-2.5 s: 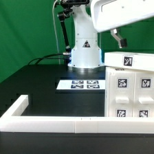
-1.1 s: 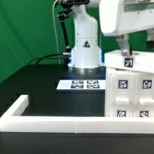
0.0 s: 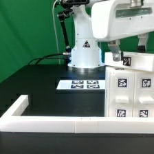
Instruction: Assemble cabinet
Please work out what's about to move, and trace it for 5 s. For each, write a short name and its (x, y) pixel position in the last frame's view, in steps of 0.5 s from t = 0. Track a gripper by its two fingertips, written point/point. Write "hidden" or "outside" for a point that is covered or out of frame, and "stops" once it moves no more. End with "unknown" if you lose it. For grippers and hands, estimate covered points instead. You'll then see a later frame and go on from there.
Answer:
white cabinet top block: (132, 61) (134, 61) (135, 61) (136, 60) (135, 60) (135, 60) (135, 61) (136, 61) (135, 61) (134, 62) (133, 62)
white cabinet body with doors: (132, 96) (133, 96) (134, 96) (135, 96) (135, 96) (133, 96) (135, 96) (135, 96) (135, 96) stops
gripper: (120, 60)/(140, 54) (127, 59)/(143, 55) (126, 59)/(144, 56) (124, 59)/(149, 56) (124, 58)/(149, 56) (124, 57)/(146, 57) (127, 57)/(140, 58) (136, 56)/(138, 58) (139, 55)/(133, 58) (140, 53)/(133, 56) (143, 45)/(137, 45)

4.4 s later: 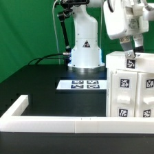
gripper: (139, 55)/(132, 58) (143, 44)/(137, 44) (135, 46)/(147, 46) (130, 47)/outside (125, 49)/outside (125, 51)/outside (128, 54)/(153, 48) (129, 56)/(145, 50) (126, 62)/(144, 56) (127, 63)/(140, 59) (124, 63)/(142, 59)

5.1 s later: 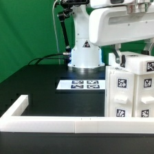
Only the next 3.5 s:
gripper: (123, 63)/(143, 59) (121, 62)/(146, 60) (123, 62)/(148, 61) (128, 61)/(146, 62) (132, 61)/(142, 62) (135, 61)/(137, 63) (135, 58)/(139, 60) (141, 45)/(148, 44)

